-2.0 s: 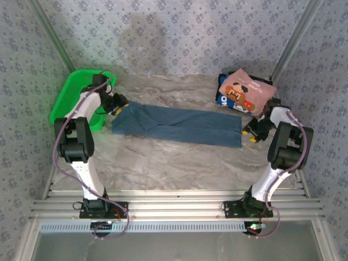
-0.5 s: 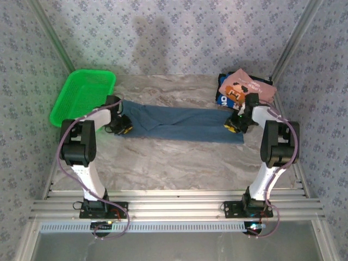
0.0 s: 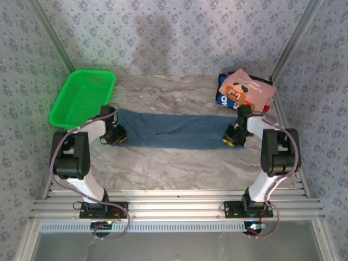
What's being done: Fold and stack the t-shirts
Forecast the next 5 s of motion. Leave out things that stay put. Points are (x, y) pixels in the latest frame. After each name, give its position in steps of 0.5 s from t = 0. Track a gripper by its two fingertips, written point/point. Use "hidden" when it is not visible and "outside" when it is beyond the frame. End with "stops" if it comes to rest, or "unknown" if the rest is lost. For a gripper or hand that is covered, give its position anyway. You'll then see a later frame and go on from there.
slate blue t-shirt: (178, 130) (175, 142) (174, 142) (174, 142) (174, 142) (174, 142) (173, 141) (173, 141) (173, 141) (173, 141) (177, 133)
robot's left gripper: (122, 140)/(124, 138) (118, 151)/(123, 147) (134, 148)/(139, 142) (139, 150)/(143, 144) (141, 146)/(141, 146) (146, 131)/(146, 131) (150, 126)/(150, 126) (152, 121)/(160, 118) (132, 132)/(140, 127) (119, 148)/(126, 142) (123, 132)/(129, 127)
robot's right gripper: (225, 141)/(228, 143) (223, 153)/(229, 158) (208, 139)/(221, 144) (205, 137)/(218, 141) (205, 136)/(218, 140) (205, 135)/(219, 139) (204, 137)/(218, 141) (201, 138)/(216, 143) (199, 136)/(215, 141) (213, 137)/(230, 144) (223, 144)/(232, 148)

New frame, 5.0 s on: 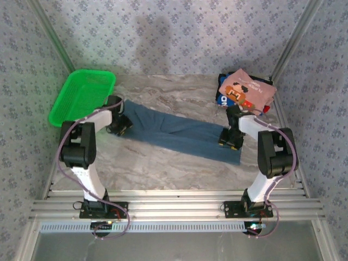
slate blue t-shirt: (177, 133) (176, 127) (164, 131) (157, 134) (157, 135) (157, 135) (157, 135) (157, 135) (157, 134) (157, 134) (156, 129)
robot's left gripper: (123, 132)/(129, 127) (132, 104)/(137, 100) (139, 91)/(143, 87) (139, 88)/(145, 81) (136, 132)/(144, 127) (135, 175)/(143, 170) (136, 185)/(142, 182) (140, 184)/(145, 181) (142, 184)/(145, 183) (143, 179)/(143, 179) (143, 169)/(143, 169)
robot's right gripper: (223, 144)/(232, 148) (203, 157)/(212, 160) (160, 161)/(168, 168) (156, 147)/(169, 156) (181, 166)/(191, 168) (176, 181)/(184, 181) (178, 185)/(186, 185) (177, 185)/(185, 184) (175, 186)/(182, 186) (180, 183)/(180, 183) (178, 177)/(178, 177)

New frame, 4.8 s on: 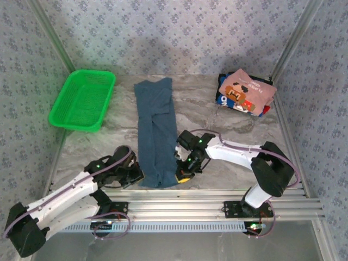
slate blue t-shirt: (157, 133) (155, 124) (154, 116) (154, 115) (154, 114) (154, 113) (154, 113) (154, 113) (154, 115) (156, 124) (158, 134)
robot's left gripper: (142, 177)/(142, 177) (139, 155)/(139, 155) (136, 130)/(136, 130) (135, 120)/(135, 120) (137, 119)/(137, 119) (132, 106)/(137, 99) (128, 131)/(134, 124) (129, 149)/(135, 141) (132, 146)/(136, 140) (137, 141)/(137, 141) (140, 157)/(140, 157)
robot's right gripper: (179, 181)/(179, 181) (175, 157)/(175, 157) (174, 135)/(174, 135) (173, 122)/(173, 123) (173, 122)/(173, 122) (173, 102)/(178, 107) (173, 122)/(180, 126) (164, 144)/(171, 147) (165, 143)/(174, 147) (171, 143)/(171, 143) (179, 160)/(179, 160)

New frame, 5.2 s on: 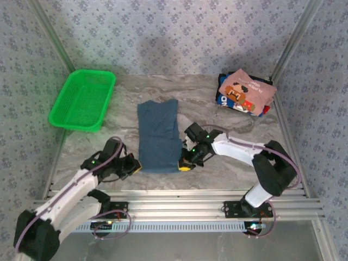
slate blue t-shirt: (159, 138) (158, 139) (157, 132) (157, 129) (158, 124) (160, 120) (162, 119) (162, 119) (162, 119) (163, 118) (165, 116)
robot's left gripper: (140, 167)/(140, 167) (135, 170)/(135, 170) (131, 154)/(131, 154) (134, 131)/(134, 131) (135, 118)/(135, 118) (139, 109)/(139, 109) (144, 95)/(148, 88) (139, 101)/(144, 94) (128, 114)/(138, 105) (109, 124)/(121, 114) (98, 133)/(114, 122)
robot's right gripper: (180, 169)/(180, 169) (175, 163)/(175, 163) (171, 143)/(171, 143) (171, 129)/(171, 129) (173, 119)/(173, 120) (176, 114)/(177, 115) (188, 96)/(192, 102) (187, 95)/(194, 103) (176, 112)/(187, 117) (171, 116)/(184, 118) (172, 116)/(172, 116)

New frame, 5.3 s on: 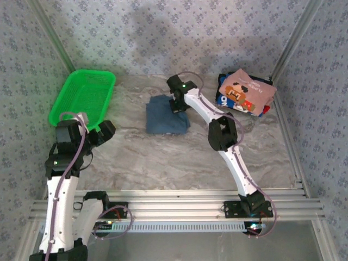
slate blue t-shirt: (167, 115) (188, 101) (216, 91) (225, 83) (234, 74) (244, 64) (245, 61) (246, 74) (249, 83) stops
robot's left gripper: (95, 136)/(111, 125) (99, 138)/(114, 127) (101, 142)/(116, 131) (101, 142)/(116, 131) (101, 143)/(115, 131) (100, 145)/(115, 134) (100, 145)/(114, 134) (99, 147)/(114, 135) (99, 147)/(114, 135) (99, 145)/(113, 133) (91, 142)/(107, 131)
robot's right gripper: (179, 110)/(180, 109) (196, 87)/(197, 87) (220, 77)/(220, 77) (235, 73)/(236, 73) (255, 70)/(255, 70) (264, 66)/(264, 66) (257, 43)/(258, 44) (259, 69)/(259, 69) (261, 90)/(267, 96) (268, 90)/(280, 103) (242, 119)/(257, 129)

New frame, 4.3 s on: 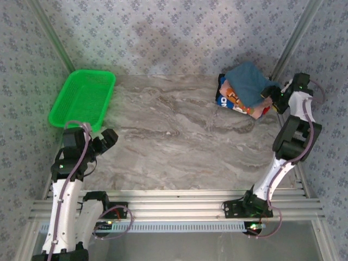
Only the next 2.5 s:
robot's left gripper: (99, 146)/(114, 134) (96, 141)/(111, 130) (89, 142)/(108, 134) (90, 133)/(108, 128) (99, 126)/(116, 124) (100, 126)/(118, 124)
robot's right gripper: (263, 95)/(273, 106) (256, 106)/(269, 117) (232, 126)/(249, 129) (231, 120)/(250, 121) (233, 128)/(251, 130) (231, 124)/(249, 125)

